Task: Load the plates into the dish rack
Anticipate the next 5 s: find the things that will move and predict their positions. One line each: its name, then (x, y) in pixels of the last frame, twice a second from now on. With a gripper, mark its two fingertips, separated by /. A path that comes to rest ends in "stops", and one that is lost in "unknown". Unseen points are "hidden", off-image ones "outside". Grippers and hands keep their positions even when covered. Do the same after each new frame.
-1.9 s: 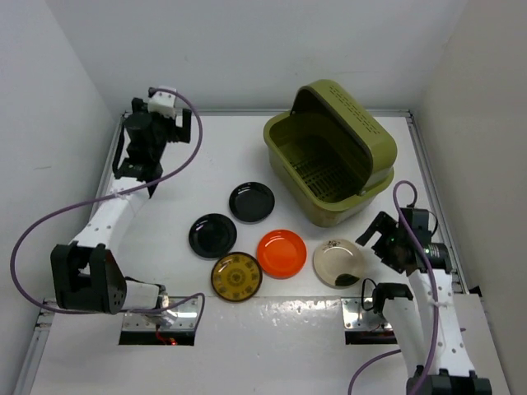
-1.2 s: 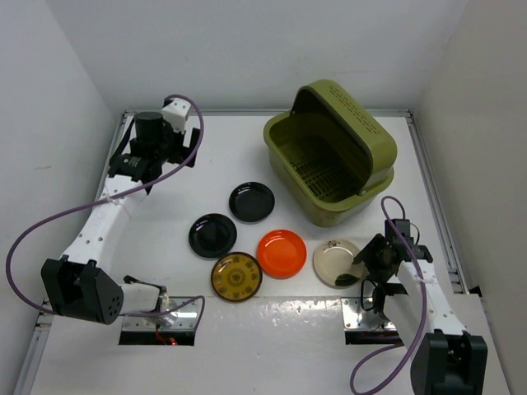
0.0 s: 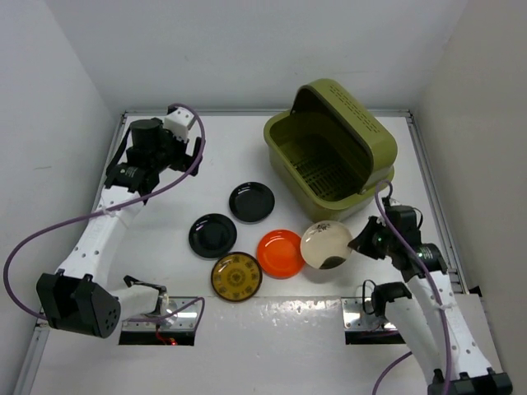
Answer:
cream plate with dark patch: (327, 244) (308, 239) hidden (313, 119) (314, 133) (321, 141) (324, 146) (325, 144) (325, 147) (327, 147) (329, 144)
robot's left gripper: (172, 143)/(200, 156) (172, 138)/(196, 149) (162, 130)/(185, 138) (167, 124)/(187, 131) (173, 114)/(192, 122) (173, 107)/(192, 116) stops
robot's right gripper: (349, 244)/(349, 244) (321, 195)/(321, 195) (322, 96)/(322, 96) (323, 107)/(323, 107) (320, 120)/(320, 120) (328, 128)/(328, 128) (331, 135)/(331, 135) (333, 132)/(333, 132) (334, 139)/(334, 139) (336, 138)/(336, 138) (337, 136)/(339, 135)

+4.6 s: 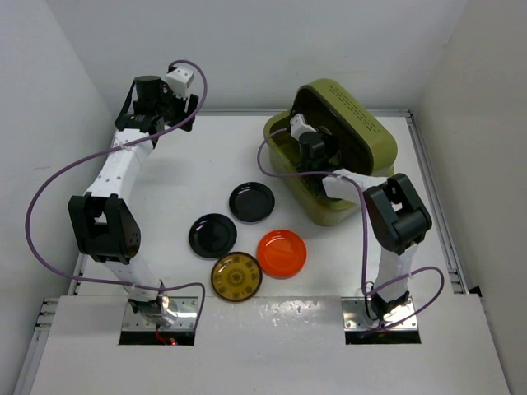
robot's left gripper: (172, 108)/(192, 117) (172, 108)/(192, 117) (172, 108)/(192, 117) (172, 108)/(193, 117) (176, 110)/(200, 124) (186, 167)/(198, 180) (181, 204)/(193, 215) (179, 194)/(194, 205) (173, 196)/(191, 205) stops
robot's right gripper: (336, 137)/(337, 137) (336, 137)/(339, 135) (329, 144)/(340, 134) (325, 142)/(342, 127) (312, 133)/(331, 115) (264, 156)/(280, 134) (264, 218)/(278, 205) (292, 250)/(309, 241) (303, 252)/(316, 252) (299, 255)/(306, 256) (299, 256)/(299, 256)

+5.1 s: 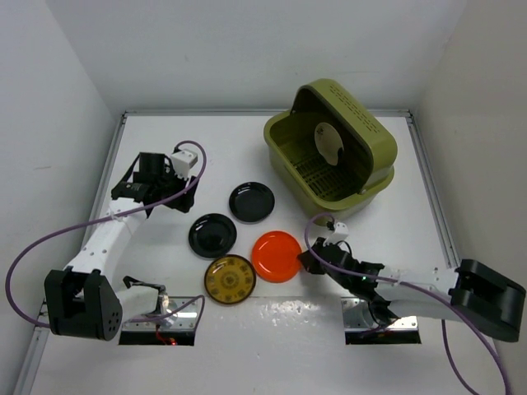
orange plate: (277, 256) (269, 226) (305, 132) (313, 128) hidden (328, 138) (327, 143) stops
robot's left gripper: (174, 193)/(192, 201) (172, 180)/(191, 189) (173, 141)/(191, 152) (190, 136)/(204, 146) (203, 128)/(218, 137) (203, 130)/(218, 138) (203, 131)/(218, 138) (203, 132)/(218, 139) stops
robot's right gripper: (300, 256)/(300, 256) (290, 215)/(290, 215) (324, 118)/(324, 118) (329, 113)/(329, 113) (329, 122)/(329, 122) (331, 128)/(331, 128) (333, 135)/(333, 135) (332, 136)/(332, 136) (333, 136)/(333, 136) (333, 138)/(334, 138) (333, 141)/(336, 138)

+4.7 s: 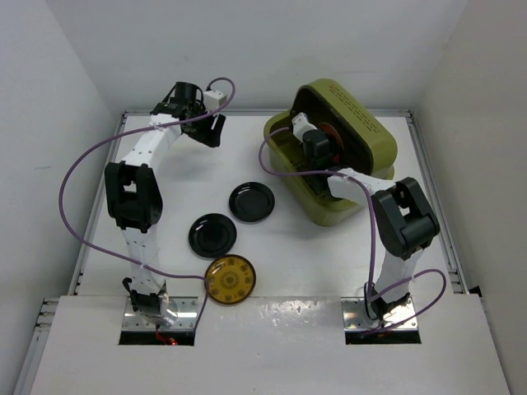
yellow patterned plate: (230, 279) (230, 279) (230, 279) (230, 279) (230, 279) (230, 279) (226, 280) (223, 268) (244, 214) (264, 159) (303, 112)
robot's left gripper: (204, 136)/(218, 143) (204, 136)/(218, 143) (204, 137)/(218, 144) (203, 139)/(218, 148) (192, 163)/(206, 177) (156, 189)/(176, 200) (140, 191)/(163, 198) (136, 189)/(160, 196) (134, 189)/(159, 196) (139, 169)/(162, 178) (165, 146)/(183, 159)
robot's right gripper: (332, 140)/(335, 138) (331, 143)/(338, 138) (327, 146)/(343, 134) (309, 135)/(330, 117) (268, 165)/(279, 154) (248, 265)/(261, 249) (237, 275)/(250, 267) (240, 273)/(240, 273) (248, 269)/(248, 269) (266, 187)/(266, 187) (325, 106)/(325, 106)

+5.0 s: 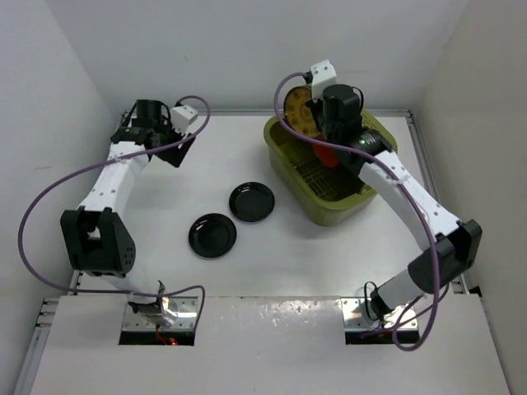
yellow patterned plate: (303, 112) hidden hidden hidden (317, 147) stops
robot's left gripper: (163, 146)/(182, 158) (180, 153)/(196, 165) (190, 150)/(205, 162) stops
robot's right gripper: (325, 105)/(325, 105) (327, 116)/(327, 116) (327, 131)/(327, 131) (327, 137)/(327, 137) (328, 140)/(328, 140) (329, 146)/(329, 146) (327, 146)/(327, 146) (327, 147)/(328, 146) (326, 154)/(335, 149) (323, 155)/(340, 145) (317, 147)/(338, 134)

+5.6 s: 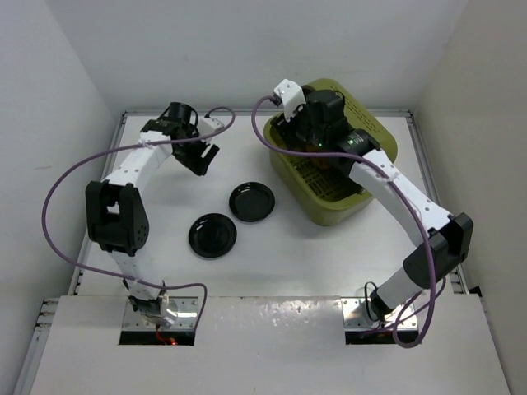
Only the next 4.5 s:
black plate: (212, 235) (212, 235) (212, 235) (212, 235) (212, 235) (212, 235) (208, 237) (205, 184) (276, 132) (310, 133)
robot's left gripper: (189, 160)/(204, 172) (154, 181)/(175, 192) (146, 191)/(169, 199) (149, 191)/(173, 199) (150, 192)/(173, 200) (150, 191)/(173, 200) (150, 192)/(173, 200) (143, 163)/(167, 174) (162, 135)/(183, 148) (189, 134)/(207, 147)
robot's right gripper: (280, 132)/(293, 120) (243, 205)/(258, 195) (239, 244)/(257, 241) (242, 246)/(262, 246) (243, 240)/(261, 242) (228, 233)/(242, 234) (231, 234)/(231, 234) (224, 174)/(224, 174) (305, 115)/(305, 115) (327, 116)/(327, 116)

